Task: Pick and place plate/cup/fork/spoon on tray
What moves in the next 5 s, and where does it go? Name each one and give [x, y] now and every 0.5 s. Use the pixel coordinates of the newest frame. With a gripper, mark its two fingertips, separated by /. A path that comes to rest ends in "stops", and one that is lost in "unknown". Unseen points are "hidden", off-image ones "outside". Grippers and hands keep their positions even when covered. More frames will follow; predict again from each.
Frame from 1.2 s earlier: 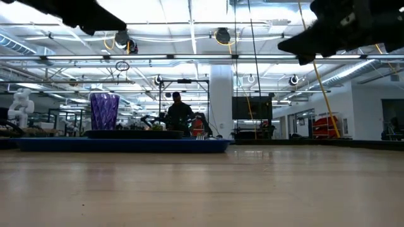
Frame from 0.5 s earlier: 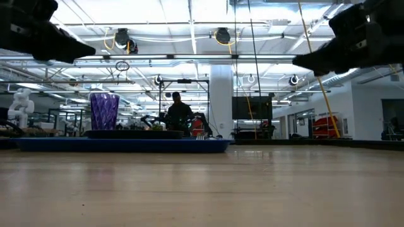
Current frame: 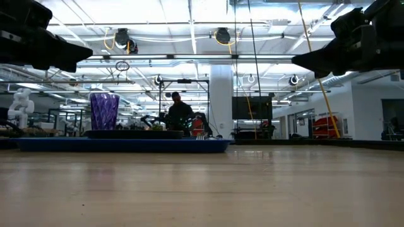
robot's left gripper: [91, 51]/[90, 51] [93, 60]/[93, 60] [94, 61]/[94, 61] [95, 61]/[94, 61] [95, 59]/[95, 59] [96, 58]/[95, 58] [96, 57]/[95, 57] [92, 58]/[92, 58] [96, 49]/[96, 49] [95, 55]/[95, 55] [96, 57]/[95, 56]
robot's right gripper: [295, 64]/[295, 64] [296, 66]/[296, 66] [300, 57]/[300, 57] [309, 48]/[309, 48] [312, 54]/[312, 54] [316, 56]/[316, 56] [318, 62]/[318, 62] stops

